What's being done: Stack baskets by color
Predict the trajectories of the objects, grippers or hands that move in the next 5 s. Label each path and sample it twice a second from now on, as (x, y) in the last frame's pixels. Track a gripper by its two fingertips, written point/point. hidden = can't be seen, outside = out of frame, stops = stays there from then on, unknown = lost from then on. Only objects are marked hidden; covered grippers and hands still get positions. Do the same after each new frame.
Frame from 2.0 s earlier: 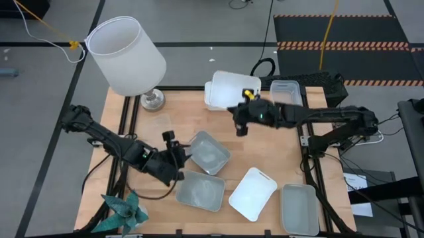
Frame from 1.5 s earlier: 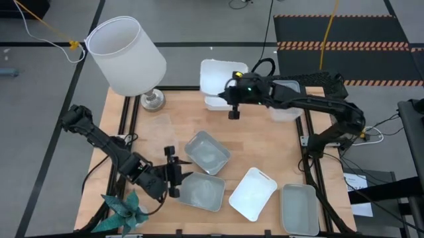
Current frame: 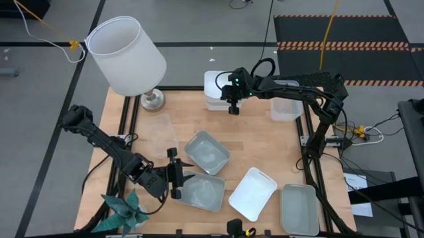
robot's left gripper: (195, 166)/(195, 175) (195, 166)/(195, 175) (195, 166)/(196, 175) (195, 167)/(196, 176) (195, 167)/(196, 176) (196, 167)/(196, 176) (195, 167)/(196, 176) (196, 171)/(196, 180) (205, 157)/(205, 165) (213, 159)/(213, 169) (222, 160)/(224, 170)
robot's right gripper: (220, 97)/(220, 97) (221, 98)/(221, 98) (221, 99)/(221, 96) (221, 99)/(221, 93) (223, 98)/(223, 98) (226, 100)/(226, 100) (229, 110)/(229, 110) (242, 147)/(242, 147) (248, 149)/(248, 149) (252, 148)/(252, 148) (253, 148)/(253, 148)

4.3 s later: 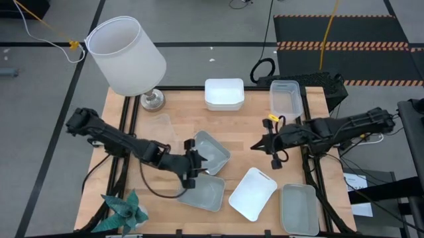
gray basket: (207, 153) (207, 153) (213, 150) (219, 147) (226, 140) (226, 142) (226, 141) (232, 148) (238, 158) (239, 161) (239, 162)
robot's left gripper: (208, 160)/(208, 168) (221, 156)/(223, 167) (221, 162)/(222, 169) (221, 165)/(221, 165) (225, 160)/(225, 161) (225, 162)/(225, 163) (228, 164)/(228, 167) (216, 164)/(213, 176) (220, 168)/(217, 174) (225, 165)/(220, 176) (226, 169)/(223, 174)
robot's right gripper: (251, 148)/(251, 148) (252, 148)/(252, 148) (252, 148)/(252, 148) (246, 149)/(246, 149) (234, 163)/(233, 157) (234, 163)/(233, 159) (236, 161)/(236, 161) (246, 166)/(246, 166) (255, 180)/(255, 180) stops

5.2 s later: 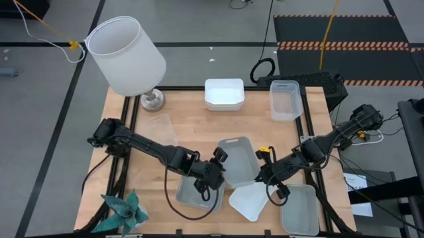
gray basket: (238, 162) (238, 165) (237, 161) (237, 167) (238, 172) (240, 173) (242, 173) (243, 173) (254, 179) (269, 187) (287, 199)
robot's left gripper: (225, 170)/(223, 173) (224, 173)/(224, 174) (225, 175)/(225, 175) (225, 180)/(225, 180) (226, 185)/(226, 185) (225, 188)/(225, 188) (225, 187)/(225, 187) (229, 185)/(228, 186) (231, 183)/(225, 190) (221, 174)/(218, 181) (221, 173)/(218, 180)
robot's right gripper: (255, 180)/(255, 180) (253, 182)/(253, 180) (248, 185)/(245, 175) (244, 174)/(243, 163) (236, 154)/(234, 144) (236, 151)/(234, 143) (238, 149)/(237, 146) (241, 147)/(241, 147) (248, 148)/(248, 148) (274, 157)/(274, 157) (293, 169)/(293, 169)

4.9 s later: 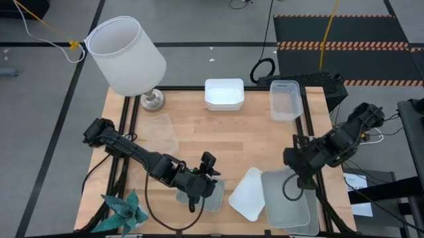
gray basket: (286, 198) (295, 202) (298, 205) (302, 208) (297, 208) stops
robot's left gripper: (220, 173)/(218, 180) (221, 173)/(218, 180) (221, 173)/(218, 180) (222, 174)/(219, 180) (222, 174)/(219, 180) (222, 174)/(219, 180) (222, 174)/(219, 180) (222, 178)/(219, 185) (225, 189)/(221, 198) (229, 199)/(223, 210) (234, 205)/(228, 214)
robot's right gripper: (291, 167)/(291, 167) (304, 173)/(304, 173) (312, 178)/(312, 178) (311, 182)/(311, 182) (305, 182)/(305, 182) (303, 181)/(303, 181) (303, 183)/(303, 179) (299, 189)/(299, 185) (279, 175)/(279, 171) (261, 159)/(261, 155) (260, 158)/(260, 153)

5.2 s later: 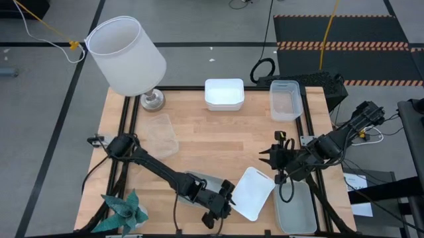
white basket: (252, 194) (251, 192) (251, 189) (246, 181) (238, 167) (233, 161) (232, 161) (232, 161) (233, 161) (234, 160) (236, 156)
robot's left gripper: (235, 205)/(230, 213) (233, 205)/(229, 210) (231, 204)/(230, 204) (227, 199)/(226, 199) (216, 180)/(216, 180) (212, 178)/(212, 178) (211, 177)/(210, 177) (211, 177)/(211, 177) (211, 177)/(211, 177) (211, 176)/(211, 176) (215, 163)/(212, 169)
robot's right gripper: (259, 158)/(259, 154) (257, 159)/(257, 155) (257, 159)/(257, 155) (256, 165)/(255, 160) (249, 182)/(247, 175) (243, 178)/(242, 172) (244, 172)/(242, 168) (243, 171)/(242, 169) (243, 171)/(242, 169) (242, 171)/(241, 170) (241, 168)/(241, 168)

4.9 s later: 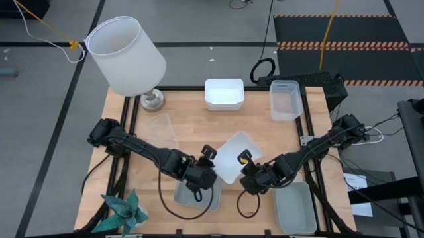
white basket: (235, 157) (238, 151) (240, 145) (239, 143) (236, 143) (234, 143) (233, 142) (232, 135) (230, 113) (228, 92) (226, 82)
robot's left gripper: (214, 166)/(212, 170) (212, 159)/(210, 170) (212, 163)/(210, 174) (222, 156)/(220, 169) (224, 155)/(222, 164) (221, 161)/(221, 161) (217, 158)/(217, 159) (217, 155)/(217, 155) (214, 132)/(214, 132) (213, 107)/(213, 107) (210, 96)/(210, 96)
robot's right gripper: (241, 170)/(241, 170) (240, 166)/(240, 166) (238, 159)/(238, 159) (233, 159)/(233, 158) (231, 160)/(231, 160) (231, 160)/(231, 159) (230, 163)/(230, 155) (243, 172)/(242, 160) (258, 178)/(256, 166) (260, 176)/(258, 165) (258, 163)/(259, 153)

